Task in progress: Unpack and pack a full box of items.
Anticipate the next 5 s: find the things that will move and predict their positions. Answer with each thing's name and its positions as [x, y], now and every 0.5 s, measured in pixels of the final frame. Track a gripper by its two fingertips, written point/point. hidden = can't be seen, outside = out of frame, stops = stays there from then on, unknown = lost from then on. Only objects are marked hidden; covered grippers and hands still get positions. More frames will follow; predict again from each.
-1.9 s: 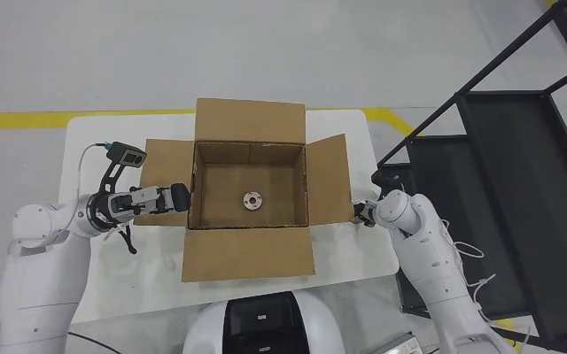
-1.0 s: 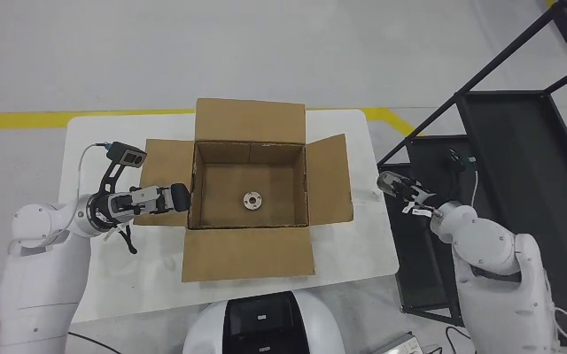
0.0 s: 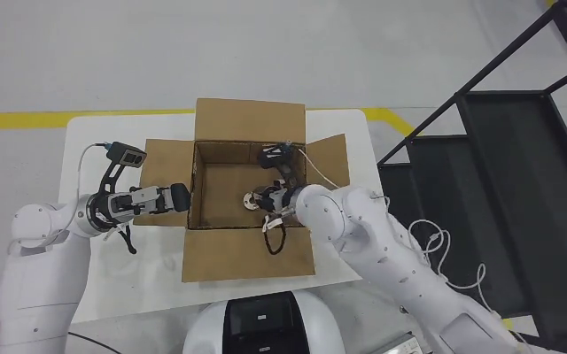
dark brown cylinder: [257, 197] [243, 195] [236, 191] [229, 185] [227, 184] [225, 190] [218, 198] [216, 202] [217, 202] [216, 204] hidden
robot's left gripper: [192, 195]/[154, 192] [192, 195]/[154, 192] [192, 195]/[154, 192] [192, 195]/[154, 192] [192, 193]/[155, 187] [135, 180]/[96, 164] [119, 177]/[91, 156] [149, 174]/[123, 151] [166, 166]/[121, 151] [209, 174]/[177, 154] [218, 181]/[202, 156]
robot's right gripper: [252, 197]/[274, 191] [236, 198]/[257, 192] [228, 195]/[249, 189] [216, 191]/[256, 182] [232, 200]/[278, 191] [300, 182]/[327, 180] [350, 155]/[373, 172] [332, 170]/[355, 184] [312, 189]/[335, 192] [280, 206]/[307, 201] [259, 215]/[293, 207]

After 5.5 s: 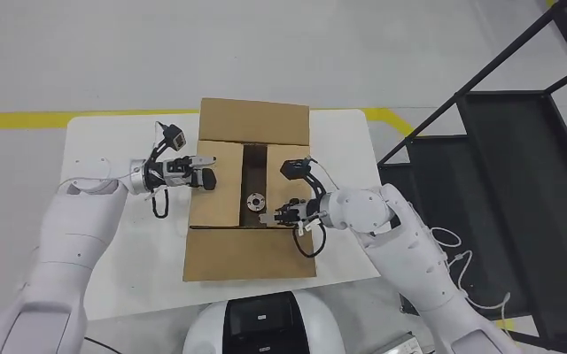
cardboard box: [252, 189] [252, 189] [252, 189] [252, 183] [252, 177] stops
robot's left gripper: [216, 180]/[213, 158] [213, 174]/[202, 153] [205, 171]/[188, 153] [204, 173]/[187, 156] [201, 174]/[184, 157] [206, 178]/[191, 163] [214, 172]/[202, 160] [218, 197]/[212, 186] [221, 200]/[219, 187] [223, 201]/[219, 188] [226, 203]/[224, 191]
robot's right gripper: [258, 220]/[294, 209] [288, 223]/[320, 213] [299, 261]/[328, 252] [303, 291]/[313, 273] [304, 276]/[301, 265] [291, 230]/[293, 232] [273, 214]/[286, 218] [271, 195]/[288, 203] [295, 134]/[307, 150] [295, 109]/[312, 130] [283, 110]/[302, 132]

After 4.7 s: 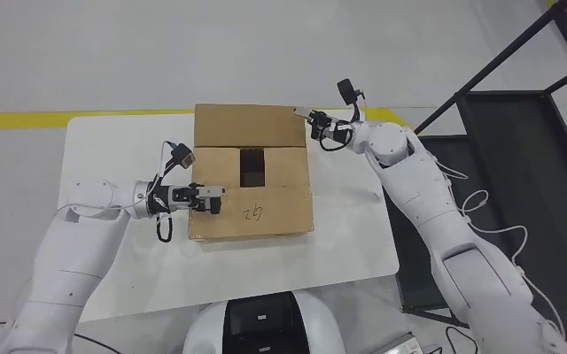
cardboard box: [251, 175] [251, 175] [251, 194] [244, 201] [240, 203] stops
robot's left gripper: [225, 202]/[221, 190] [227, 204]/[225, 192] [231, 206]/[229, 194] [230, 205]/[231, 192] [228, 201]/[225, 194] [217, 199]/[211, 199] [214, 182]/[209, 172] [202, 184]/[202, 167] [195, 182]/[203, 167] stops
robot's right gripper: [294, 108]/[314, 130] [287, 110]/[300, 132] [304, 130]/[311, 139] [298, 175]/[310, 171] [296, 175]/[308, 168] [282, 199]/[297, 184] [271, 216]/[293, 200] [274, 209]/[295, 197] [293, 213]/[310, 200] [321, 229]/[336, 225] [306, 241]/[318, 250]

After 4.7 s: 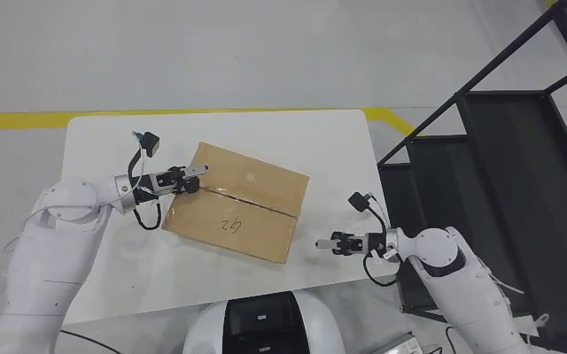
clear tape strip: hidden hidden [306, 223] [304, 221] [295, 218] [283, 211] [279, 207] stops
robot's right gripper: [317, 244]/[331, 242] [303, 229]/[311, 242] [305, 218]/[305, 230] [309, 228]/[305, 228] [295, 227]/[294, 222] [276, 223]/[282, 217] [257, 223]/[274, 213] [270, 231]/[293, 219] [282, 218]/[304, 218] [295, 187]/[307, 204] [320, 172]/[322, 182]

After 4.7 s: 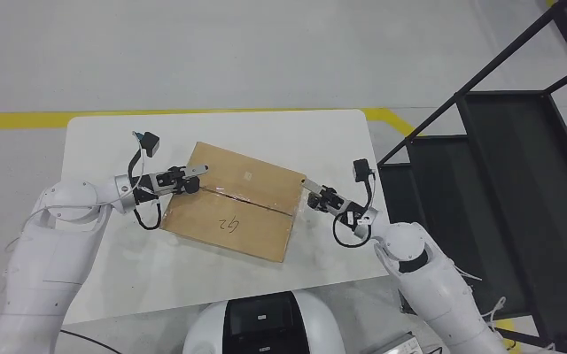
clear tape strip: [280, 206] [280, 206] [280, 206] [288, 197] [299, 186] [296, 180] [274, 180] [252, 180] [240, 183] [235, 188] [229, 192]
robot's left gripper: [196, 182]/[206, 167] [196, 182]/[206, 167] [196, 182]/[206, 167] [196, 182]/[206, 167] [196, 182]/[206, 167] [196, 182]/[206, 167] [196, 182]/[206, 167] [196, 182]/[206, 167] [196, 182]/[206, 167] [196, 179]/[203, 165] [172, 165]/[168, 157]
robot's right gripper: [303, 180]/[310, 195] [317, 171]/[320, 186] [333, 150]/[331, 171] [342, 145]/[339, 159] [333, 156]/[332, 156] [282, 175]/[282, 175] [257, 171]/[257, 171] [243, 174]/[243, 174] [237, 176]/[237, 176] [235, 178]/[235, 178] [234, 180]/[235, 180]

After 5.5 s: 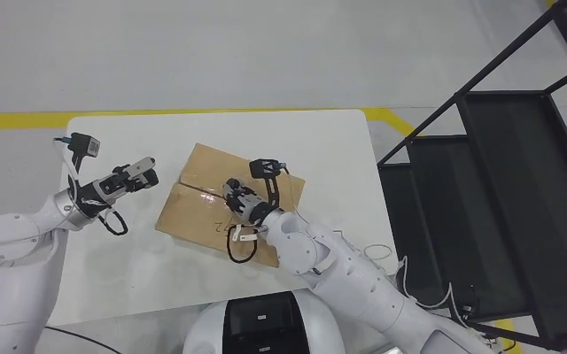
cardboard box: [230, 204] [226, 205] [226, 205] [226, 205] [223, 204] [223, 204] [223, 204] [223, 204] [229, 206] [256, 215] [268, 219]
clear tape strip: [222, 192] [224, 191] [219, 191] [218, 191] [215, 193] [216, 193] [218, 195] [220, 195] [226, 196] [254, 205] [268, 209]
robot's left gripper: [158, 169]/[151, 161] [166, 171]/[162, 160] [153, 166]/[145, 155] [153, 169]/[144, 160] [156, 170]/[149, 161] [148, 168]/[138, 159] [127, 163]/[109, 152] [139, 169]/[131, 145] [167, 186]/[164, 160] [208, 197]/[215, 172] [206, 182]/[209, 160]
robot's right gripper: [222, 185]/[222, 185] [225, 183]/[226, 183] [215, 187]/[216, 187] [215, 185]/[216, 185] [192, 197]/[232, 190] [186, 214]/[225, 204] [204, 227]/[237, 207] [230, 253]/[250, 220] [278, 235]/[285, 211] [296, 228]/[301, 210] [280, 240]/[295, 227]

